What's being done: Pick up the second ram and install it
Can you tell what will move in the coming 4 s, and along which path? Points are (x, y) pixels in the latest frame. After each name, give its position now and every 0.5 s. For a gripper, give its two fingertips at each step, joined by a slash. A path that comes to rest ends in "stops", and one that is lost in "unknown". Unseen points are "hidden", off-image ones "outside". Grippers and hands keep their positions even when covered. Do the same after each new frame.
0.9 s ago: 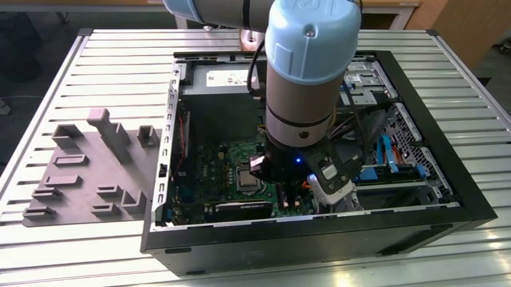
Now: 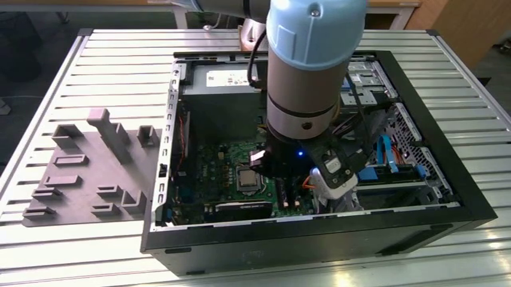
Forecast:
gripper: (288, 184)/(287, 184) (288, 182)/(288, 182) (289, 180)/(288, 180) (289, 180)/(288, 180) (288, 178)/(288, 178) (288, 175)/(287, 175) (287, 171)/(286, 171) (286, 168)/(286, 168) (286, 166)/(286, 167)

